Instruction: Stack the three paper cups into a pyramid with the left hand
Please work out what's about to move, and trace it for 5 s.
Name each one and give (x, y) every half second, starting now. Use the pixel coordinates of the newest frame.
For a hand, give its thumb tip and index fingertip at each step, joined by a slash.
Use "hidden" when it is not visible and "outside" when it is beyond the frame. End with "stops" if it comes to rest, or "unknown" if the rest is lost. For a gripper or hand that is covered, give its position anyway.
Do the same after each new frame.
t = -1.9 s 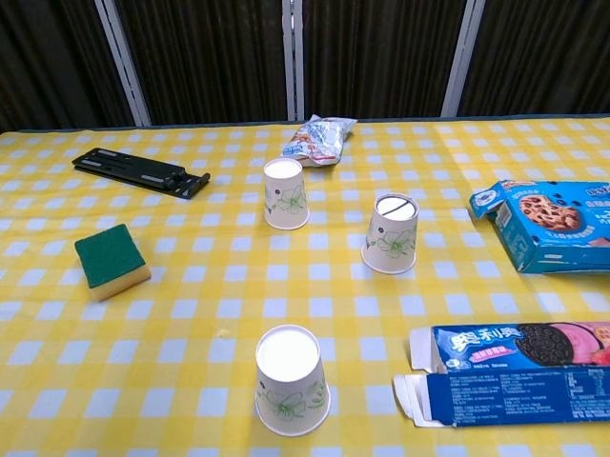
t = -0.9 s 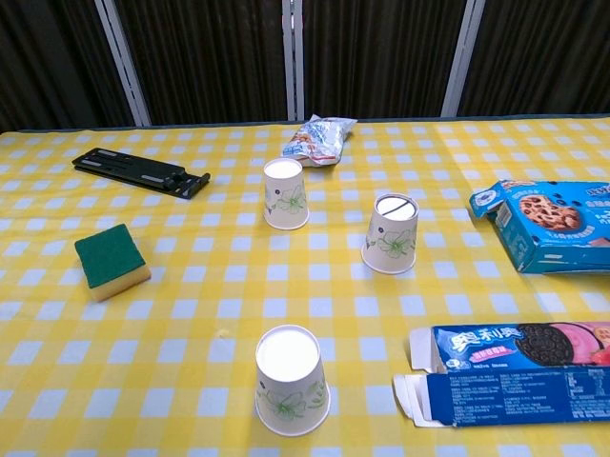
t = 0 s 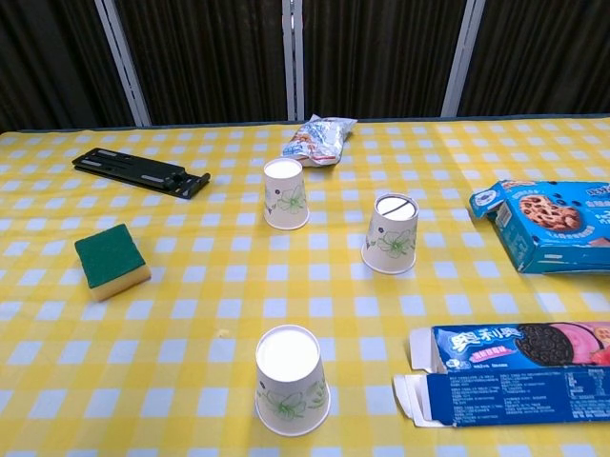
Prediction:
white floral paper cup: (292, 381) (292, 381) (292, 381) (292, 381) (292, 381) (292, 381) (292, 381) (285, 371) (287, 287) (320, 238) (333, 231)
silver and black robot hand: outside outside outside (91, 288)/(175, 201) (134, 316)/(225, 228) (188, 353)/(288, 263) (227, 376)/(322, 295) (244, 370)/(303, 320) (255, 285)/(297, 244) (295, 233)/(328, 197) (315, 227)/(340, 192)

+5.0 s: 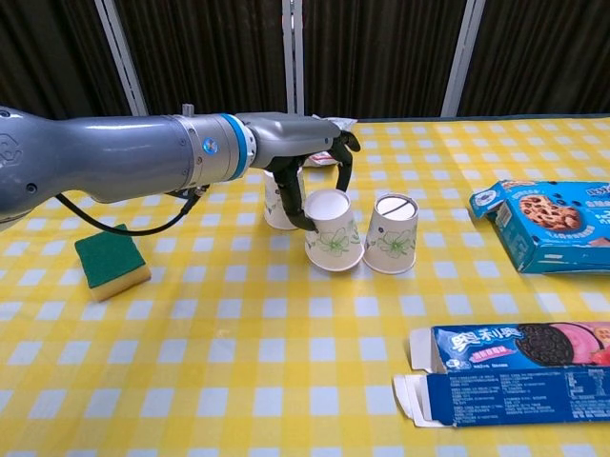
white floral paper cup: (285, 194) (285, 194) (285, 194) (285, 194) (285, 194) (285, 194) (279, 193) (302, 145) (351, 134) (360, 160) (362, 176)
silver and black robot hand: (315, 227)/(340, 192) (315, 229)/(342, 195) (286, 204)/(337, 129) (236, 175)/(284, 111) (244, 184)/(288, 132) (260, 187)/(294, 151) (261, 182)/(284, 158) (278, 135)/(302, 103) (323, 120)/(357, 83) (334, 145)/(370, 111) (339, 160)/(373, 129)

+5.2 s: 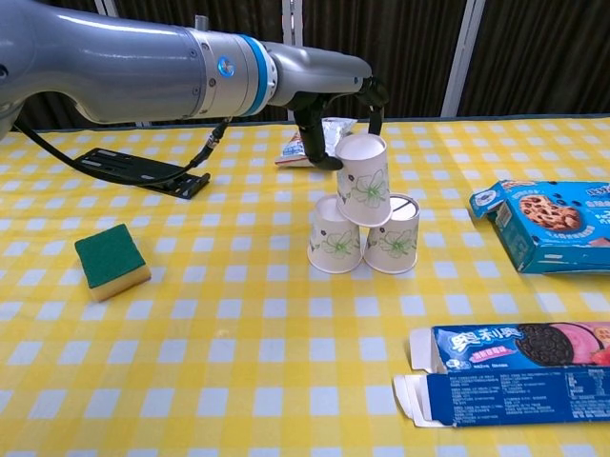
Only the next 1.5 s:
silver and black robot hand: (341, 165)/(374, 134) (333, 151)/(385, 78) (194, 158)/(260, 59) outside

